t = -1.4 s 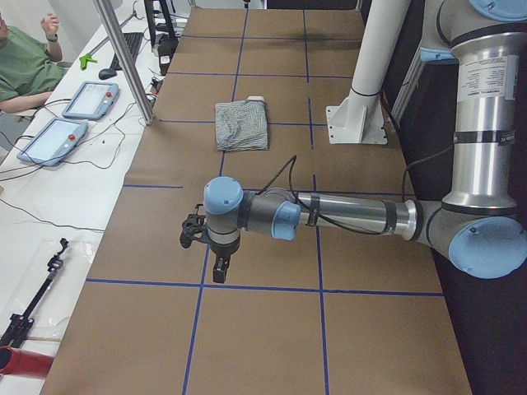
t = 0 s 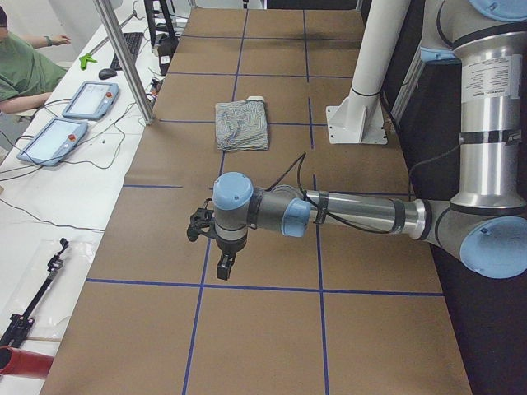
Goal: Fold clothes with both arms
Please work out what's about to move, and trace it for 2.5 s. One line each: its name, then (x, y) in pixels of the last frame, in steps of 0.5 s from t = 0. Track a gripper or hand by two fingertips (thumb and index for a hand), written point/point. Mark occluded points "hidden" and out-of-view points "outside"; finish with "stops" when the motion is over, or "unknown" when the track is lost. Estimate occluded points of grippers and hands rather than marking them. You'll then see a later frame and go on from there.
human hand: (63, 43)/(70, 41) (66, 48)/(71, 46) (67, 51)/(73, 47) (69, 54)/(74, 48) stops
robot's right gripper: (246, 10)/(247, 4) (258, 12)/(260, 6) (262, 11)/(264, 6) (263, 10)/(265, 5) stops

